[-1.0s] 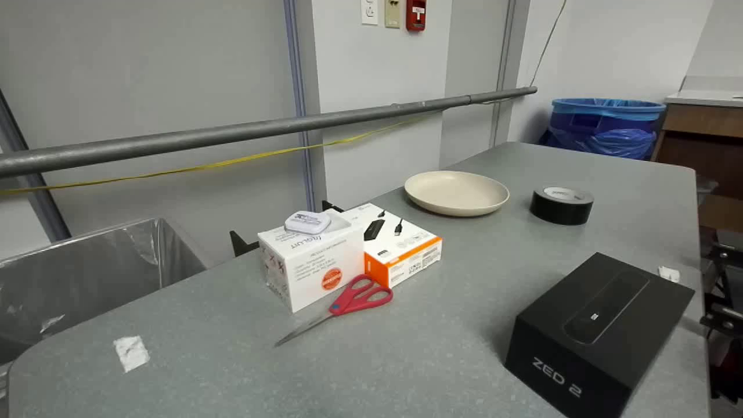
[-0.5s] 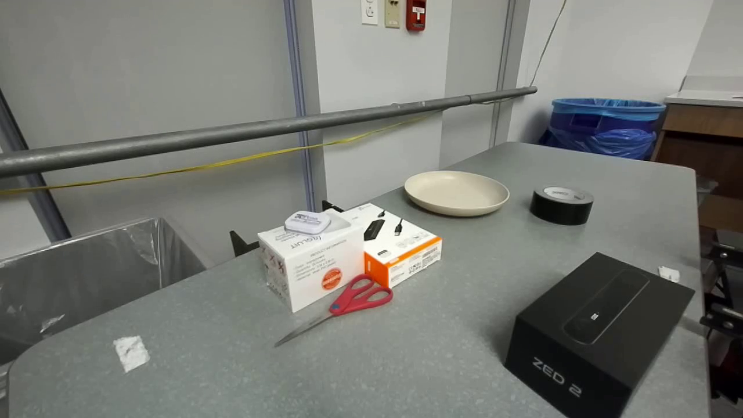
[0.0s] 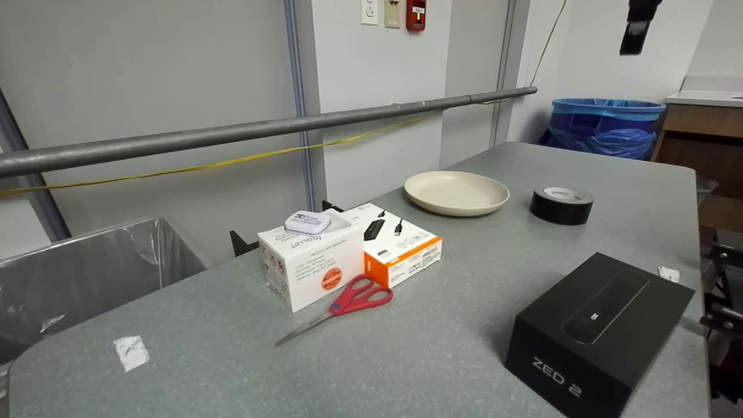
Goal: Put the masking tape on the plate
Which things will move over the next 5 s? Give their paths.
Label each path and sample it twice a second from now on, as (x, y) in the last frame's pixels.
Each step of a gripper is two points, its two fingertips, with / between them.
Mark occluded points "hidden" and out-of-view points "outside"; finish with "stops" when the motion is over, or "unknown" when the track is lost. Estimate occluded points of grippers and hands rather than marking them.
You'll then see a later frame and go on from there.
black tape roll: (562, 206) (562, 206) (562, 206) (562, 206) (562, 206) (561, 204) (553, 186) (535, 161) (518, 161) (498, 162) (468, 173)
robot gripper: (629, 53)/(639, 49) (612, 125)/(624, 113) (602, 139)/(618, 127) (570, 191)/(588, 174) (546, 214)/(567, 197) (541, 216)/(557, 201) (535, 195)/(543, 187) (517, 170)/(525, 162) (500, 168)/(508, 161) (480, 169)/(488, 162) (451, 178)/(459, 173)

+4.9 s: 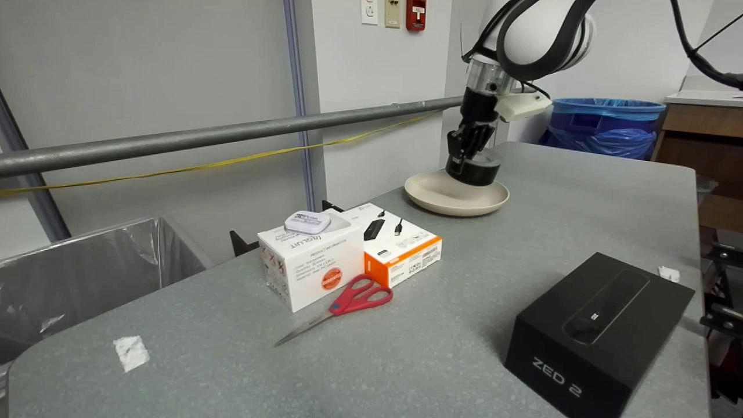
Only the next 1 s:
black tape roll: (472, 168) (456, 186) (453, 189)
robot gripper: (455, 174)/(463, 168) (439, 189)/(446, 185) (429, 186)/(446, 181)

